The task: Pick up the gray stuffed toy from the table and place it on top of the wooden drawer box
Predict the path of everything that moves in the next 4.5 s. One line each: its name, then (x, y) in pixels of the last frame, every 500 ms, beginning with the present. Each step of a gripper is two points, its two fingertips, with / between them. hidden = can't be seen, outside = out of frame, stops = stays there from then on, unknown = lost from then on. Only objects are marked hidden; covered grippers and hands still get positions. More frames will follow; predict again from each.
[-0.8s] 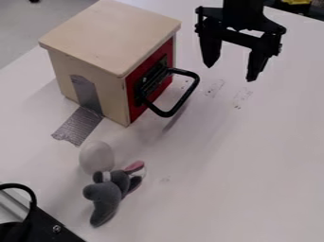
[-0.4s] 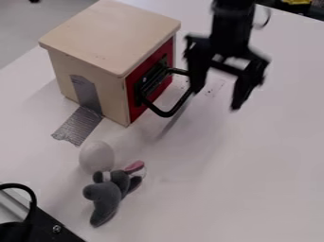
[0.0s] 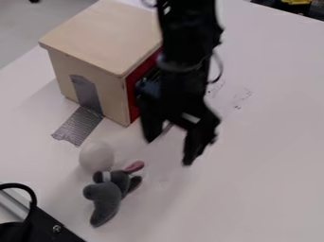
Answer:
gray stuffed rabbit: (111, 192) (111, 192) (111, 192) (111, 192) (112, 188) (128, 126) (115, 58) (97, 12) (98, 28) (99, 28)
black robot gripper: (149, 142)/(186, 165) (106, 169)/(141, 198) (77, 157)/(113, 184) (77, 195)/(111, 221) (84, 201)/(108, 219) (103, 148)/(121, 159) (93, 81)/(109, 89) (76, 33)/(94, 40) (70, 39)/(102, 51) (76, 0)/(104, 7)

